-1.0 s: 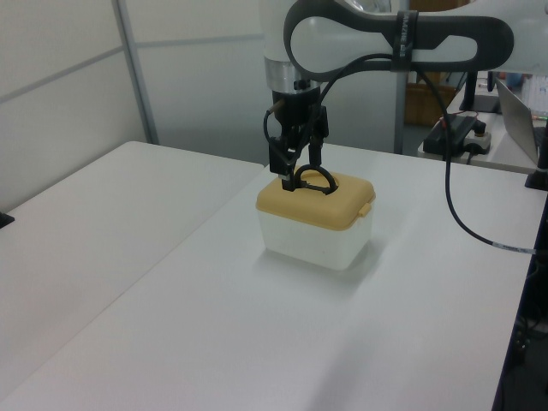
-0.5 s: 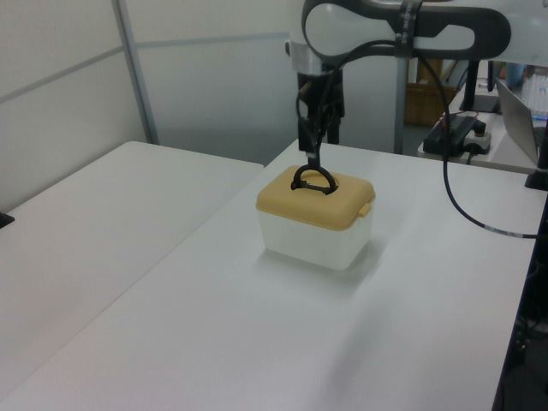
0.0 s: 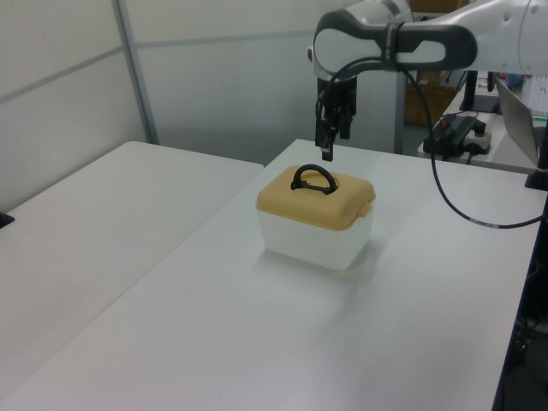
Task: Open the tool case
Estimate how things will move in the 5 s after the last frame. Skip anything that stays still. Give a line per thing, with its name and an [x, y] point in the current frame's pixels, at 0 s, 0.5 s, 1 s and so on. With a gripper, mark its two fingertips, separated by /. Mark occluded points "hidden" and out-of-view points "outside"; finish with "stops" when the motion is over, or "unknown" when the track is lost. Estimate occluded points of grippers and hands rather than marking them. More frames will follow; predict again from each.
yellow lid with black handle: [316, 197] [316, 197] [316, 197] [316, 197] [315, 193] [289, 199] [265, 249] [255, 303] [250, 337] [253, 344] [254, 343]
gripper: [345, 138]/[329, 158] [336, 160]/[319, 180] [326, 172]/[312, 188] [317, 180]/[313, 185] [316, 175]/[315, 177] [294, 174]/[292, 176] [263, 225]/[261, 227] [250, 277]/[248, 279] [248, 313]/[246, 315] [251, 320]/[249, 323] [257, 305]/[248, 320]

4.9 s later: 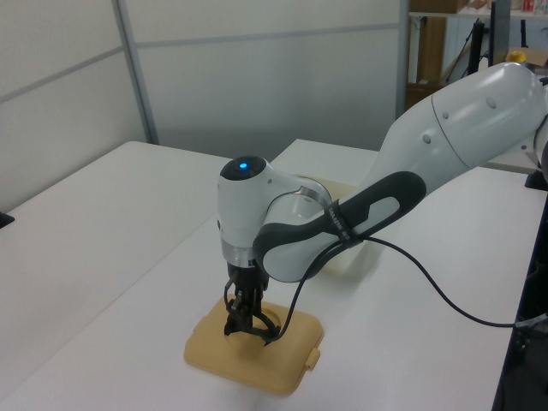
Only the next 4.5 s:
gripper: [255, 313]/[247, 325] [285, 232]/[267, 259] [336, 164]/[320, 189] [350, 154]/[332, 176] [360, 156]/[341, 178] [356, 160]/[338, 180] [348, 158]/[336, 179] [342, 168]/[326, 189] [329, 174]/[314, 196] [332, 165]/[317, 186]

